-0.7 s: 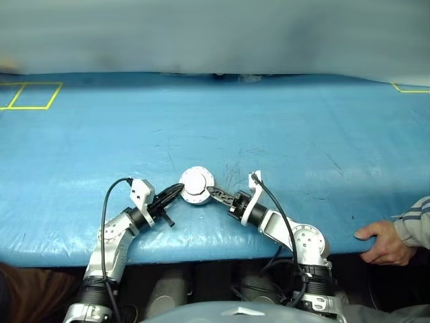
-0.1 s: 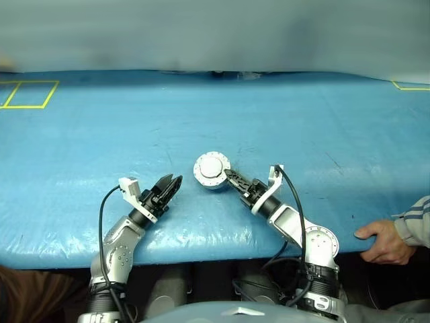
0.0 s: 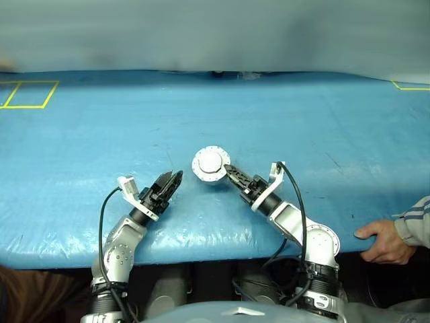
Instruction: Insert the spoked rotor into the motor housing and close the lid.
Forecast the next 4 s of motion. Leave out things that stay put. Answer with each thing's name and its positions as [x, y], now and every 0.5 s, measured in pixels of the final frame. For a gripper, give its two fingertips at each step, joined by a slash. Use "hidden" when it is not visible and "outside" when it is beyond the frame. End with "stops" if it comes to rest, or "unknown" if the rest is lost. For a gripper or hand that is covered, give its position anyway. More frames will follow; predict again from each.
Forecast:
round gray motor housing: [211, 165] [203, 166] [194, 168] [184, 167] [169, 153] [165, 144] [161, 147] stops
left gripper: [172, 172]/[182, 171] [180, 169]/[185, 172] [187, 167]/[188, 174] [189, 162]/[186, 172] [173, 147]/[172, 157] [167, 134]/[167, 145] [159, 135]/[165, 148] [172, 144]/[186, 160] [185, 157]/[205, 176]
right gripper: [224, 165]/[225, 174] [216, 166]/[218, 175] [208, 167]/[210, 176] [206, 164]/[209, 173] [223, 155]/[225, 162] [225, 157]/[227, 164] [227, 159]/[230, 165] [234, 165]/[247, 163] [238, 170]/[261, 159]

